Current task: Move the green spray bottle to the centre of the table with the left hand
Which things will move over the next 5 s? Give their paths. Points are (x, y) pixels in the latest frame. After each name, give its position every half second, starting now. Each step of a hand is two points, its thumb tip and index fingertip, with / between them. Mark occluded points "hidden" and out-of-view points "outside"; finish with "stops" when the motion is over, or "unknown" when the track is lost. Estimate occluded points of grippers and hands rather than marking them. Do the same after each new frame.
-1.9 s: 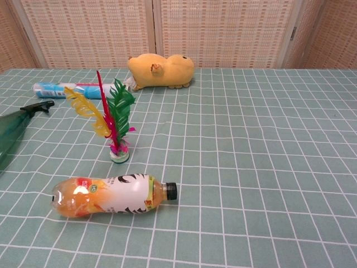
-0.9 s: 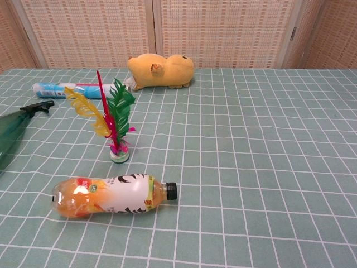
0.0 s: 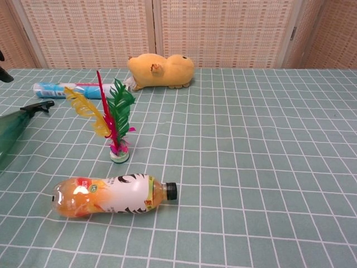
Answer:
green spray bottle: (8, 134) (8, 134) (8, 134) (8, 134) (8, 134) (8, 134) (8, 134) (7, 136) (5, 123) (9, 100) (22, 60)
left robot hand: (12, 80)/(4, 59) (15, 87)/(27, 37) (23, 99)/(42, 52) (30, 110)/(52, 58) (29, 113)/(51, 56) (30, 113)/(47, 64) (29, 121)/(45, 89) (27, 128)/(39, 103) (23, 111)/(36, 86) (19, 74)/(31, 50) (21, 22)/(17, 10)

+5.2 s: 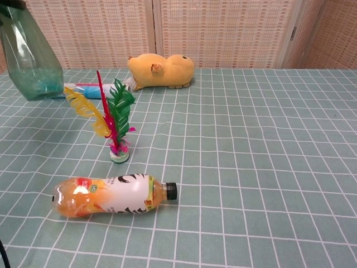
green spray bottle: (28, 44) (31, 27) (42, 38) (53, 47) (58, 46) (62, 51) (71, 63) (76, 73) (77, 78) (77, 83) (74, 87)
left robot hand: (24, 6)/(11, 0) (16, 0)/(6, 0) (36, 11)/(21, 0) (47, 20)/(28, 0) (43, 13)/(26, 0) (48, 19)/(29, 0) (61, 37)/(41, 1) (69, 50)/(48, 6) (71, 55)/(51, 14) (71, 59)/(51, 17) (67, 63)/(49, 15)

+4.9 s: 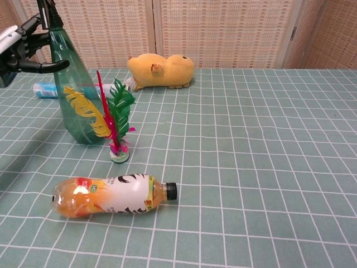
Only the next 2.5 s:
green spray bottle: (75, 86) (70, 89) (65, 92) (78, 91) (75, 91) (74, 91)
left robot hand: (69, 63)/(49, 16) (62, 61)/(50, 9) (45, 63)/(37, 6) (27, 81)/(31, 18) (13, 80)/(7, 37) outside

